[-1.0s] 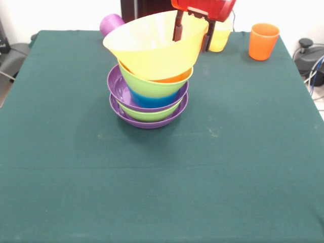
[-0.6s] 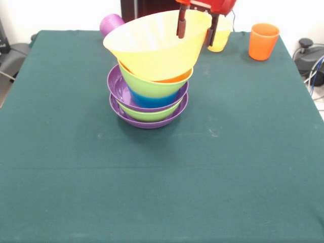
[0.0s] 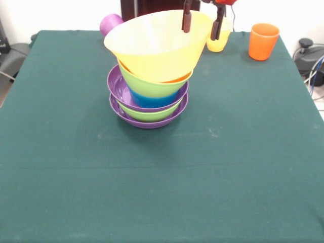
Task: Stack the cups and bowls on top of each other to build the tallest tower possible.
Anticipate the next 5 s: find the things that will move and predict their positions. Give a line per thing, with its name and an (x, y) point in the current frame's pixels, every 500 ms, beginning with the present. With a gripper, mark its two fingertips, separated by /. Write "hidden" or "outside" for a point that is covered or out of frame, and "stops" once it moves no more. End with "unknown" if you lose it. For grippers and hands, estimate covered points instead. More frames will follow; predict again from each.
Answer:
gripper: (213, 38)/(192, 32) (214, 39)/(193, 34) (214, 39)/(193, 34) (216, 31)/(195, 26) (220, 13)/(198, 8) (223, 2)/outside outside outside outside outside (266, 14)/(243, 9)

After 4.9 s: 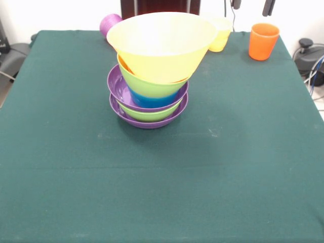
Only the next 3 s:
gripper: (266, 14)/(243, 9) (262, 22)/(240, 16) (258, 39)/(235, 33) (265, 41)/(244, 35) (275, 48)/(253, 42) (270, 55)/(250, 49) (268, 55)/(248, 49)

